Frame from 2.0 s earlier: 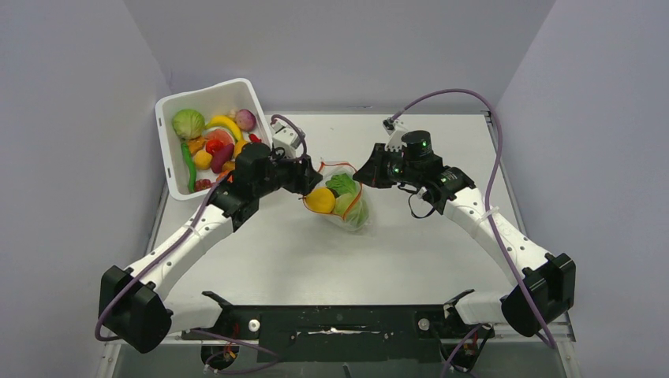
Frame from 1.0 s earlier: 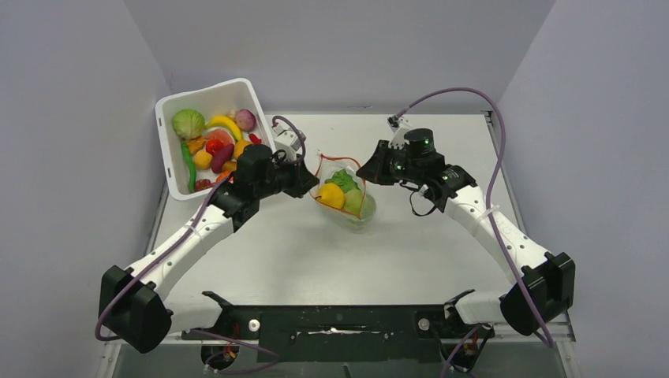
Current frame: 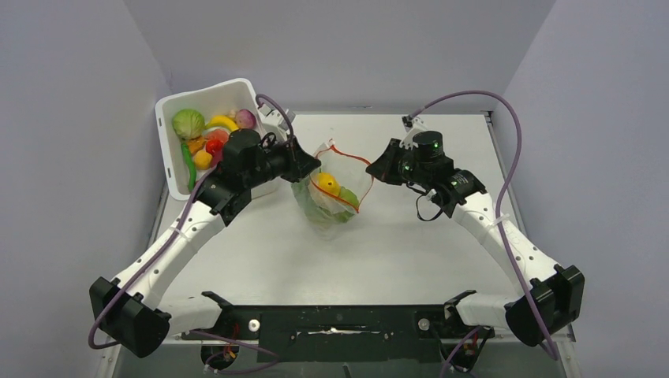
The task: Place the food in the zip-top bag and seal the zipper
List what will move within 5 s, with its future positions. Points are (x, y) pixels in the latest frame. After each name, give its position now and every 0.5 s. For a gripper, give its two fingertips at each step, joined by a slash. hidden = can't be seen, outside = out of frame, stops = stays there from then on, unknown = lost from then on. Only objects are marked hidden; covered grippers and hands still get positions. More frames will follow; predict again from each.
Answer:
clear zip-top bag with red zipper: (332, 188) (338, 189) (341, 190) (339, 191) (338, 191) (338, 192) (338, 194) (344, 196) stops
yellow bell pepper: (326, 186) (328, 187) (327, 188) (325, 189) (322, 191) (322, 193) (322, 196) (327, 202) (328, 202) (328, 202) (333, 205)
green leafy lettuce: (330, 200) (339, 199) (344, 195) (346, 196) (349, 196) (350, 197) (352, 198) (356, 199) (356, 198) (357, 198) (363, 198)
robot's left gripper: (319, 161)/(319, 161) (319, 165)/(319, 165) (316, 166)/(316, 166) (311, 165)/(315, 166) (295, 158)/(311, 162) (253, 134)/(271, 134) (219, 137)/(238, 134) (224, 143)/(242, 141) (230, 140)/(247, 139) (235, 146)/(251, 145) (237, 146)/(250, 146)

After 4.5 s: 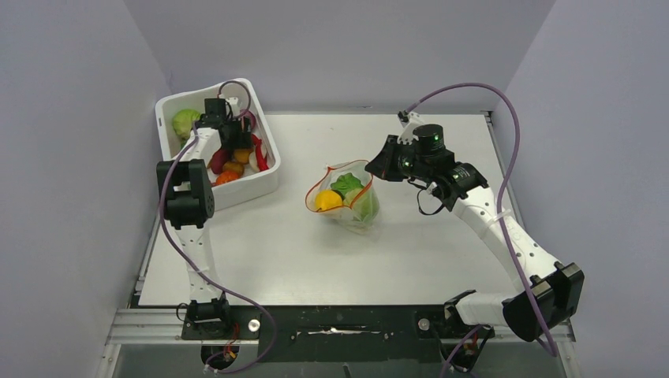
oval orange fruit: (243, 152) (243, 152) (235, 143) (239, 142) (274, 148) (302, 156) (317, 168) (332, 180) (339, 184) (341, 182) (346, 180)
robot's left gripper: (235, 146)/(251, 145) (237, 146)/(250, 146) (229, 137)/(242, 136) (225, 134)/(239, 131) (249, 135)/(262, 133) (308, 154)/(317, 158) (327, 182)/(335, 188) (329, 181)/(339, 187) (317, 174)/(332, 183) (300, 185)/(314, 190) (309, 197)/(309, 197)
robot's right gripper: (368, 167)/(368, 167) (370, 167)/(370, 167) (369, 168)/(369, 168) (365, 169)/(365, 169) (358, 167)/(358, 167) stops

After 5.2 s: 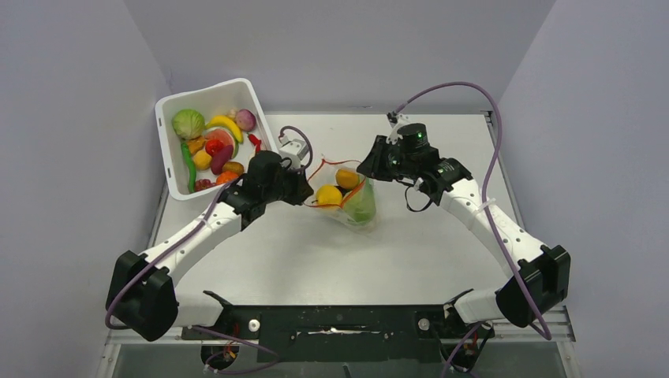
robot's left gripper: (312, 190)/(312, 190) (318, 176)/(318, 176) (319, 169)/(319, 169) (319, 166)/(319, 166) (312, 165)/(321, 169) (263, 140)/(282, 142) (225, 150)/(243, 148) (200, 148)/(217, 144) (196, 155)/(212, 151) (195, 159)/(211, 155) (200, 155)/(212, 152)
robot's right gripper: (360, 169)/(361, 169) (373, 167)/(373, 167) (371, 168)/(371, 168) (370, 169)/(370, 169) (368, 172)/(368, 172) (369, 171)/(369, 171) (368, 173)/(368, 173) (372, 171)/(372, 171) stops

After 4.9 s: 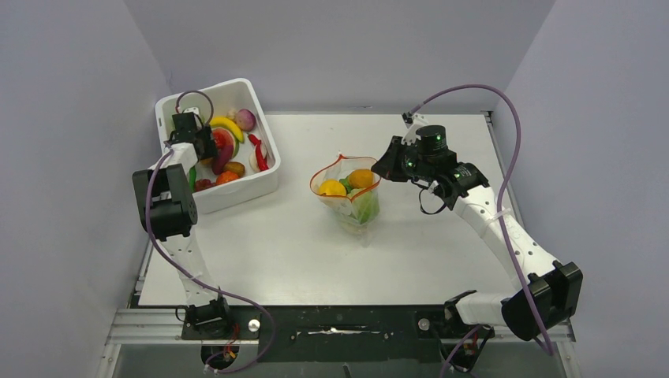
round yellow-orange fruit: (205, 157) (208, 154) hidden hidden (270, 133) (311, 146) (337, 159) (345, 167) (345, 171) stops
red-orange pear: (217, 141) (218, 141) (211, 148) (203, 155) hidden (200, 156) stops
robot's left gripper: (199, 155)/(212, 152) (202, 154)/(214, 151) (204, 150)/(216, 146) (213, 144)/(225, 140) (250, 133)/(262, 133) (307, 147)/(316, 153) (331, 157)/(338, 164) (336, 165)/(344, 172) (336, 168)/(344, 175) (332, 167)/(345, 176) (317, 155)/(333, 165)

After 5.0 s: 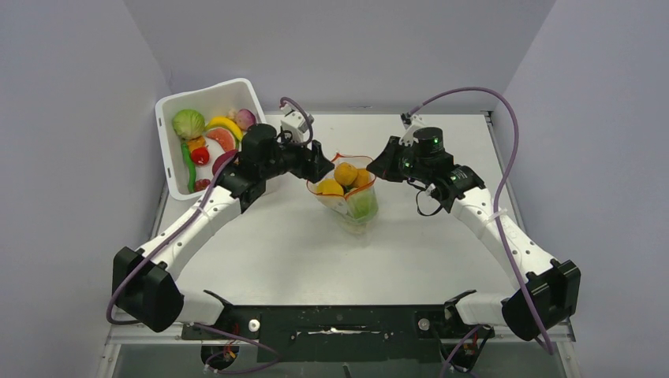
yellow bell pepper: (329, 191) (328, 192) (329, 193) (334, 195) (339, 197) stops
green leafy lettuce: (361, 203) (361, 203) (362, 203) (368, 202) stops
red-orange pear: (200, 156) (200, 156) hidden hidden (200, 156) (201, 155) (203, 155) (207, 155) (211, 154) (214, 146) (232, 134)
robot's left gripper: (315, 154)/(332, 164) (257, 137)/(281, 139) (210, 146)/(231, 140) (195, 137)/(218, 133) (190, 150)/(214, 147) (193, 152)/(214, 150) (196, 152)/(211, 151) (200, 152)/(213, 150) (204, 152)/(217, 150) (204, 143)/(217, 140) (220, 132)/(233, 129)

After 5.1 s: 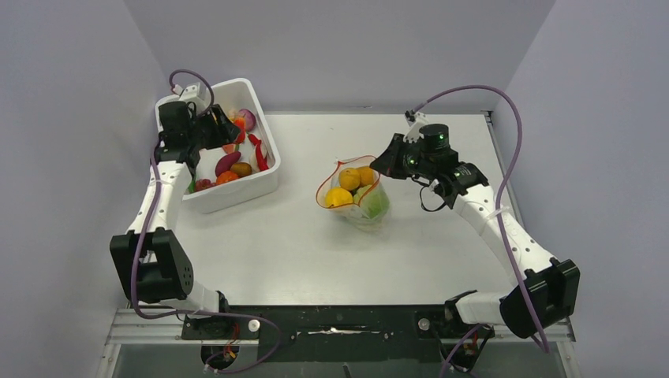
clear zip-top bag with red zipper: (355, 193) (352, 192) (348, 193) (349, 193) (349, 193) (349, 196) (349, 207) (349, 216) stops
yellow bell pepper: (338, 199) (335, 200) (333, 202) (333, 202) (332, 202) (330, 206) (339, 225) (349, 241) stops
green leafy lettuce: (372, 202) (369, 201) (366, 202) (366, 202) (366, 202) (367, 203) (363, 207) (357, 210) stops
oval orange fruit: (364, 176) (359, 176) (355, 178) (355, 178) (356, 178) (355, 179) (345, 188) (335, 198) stops
round yellow-orange fruit: (349, 179) (346, 179) (342, 181) (343, 182) (344, 181) (341, 184) (337, 201) (335, 216) stops
red-orange pear: (236, 132) (280, 141) (321, 165) (333, 178) (338, 186) (345, 198) (356, 212) (365, 223) stops
robot's left gripper: (226, 132)/(238, 129) (268, 139)/(278, 139) (313, 164)/(318, 168) (323, 176)/(329, 180) (326, 179)/(333, 184) (322, 176)/(331, 190) (311, 178)/(317, 199) (327, 209)/(327, 225) (333, 208)/(333, 220) (333, 212)/(333, 215) (332, 211)/(332, 211)
robot's right gripper: (372, 166)/(372, 166) (365, 165)/(365, 165) (360, 165)/(360, 165) (361, 165)/(361, 165) (361, 164)/(361, 164) (361, 166)/(361, 166) (357, 174)/(357, 174) (353, 182)/(353, 182) stops

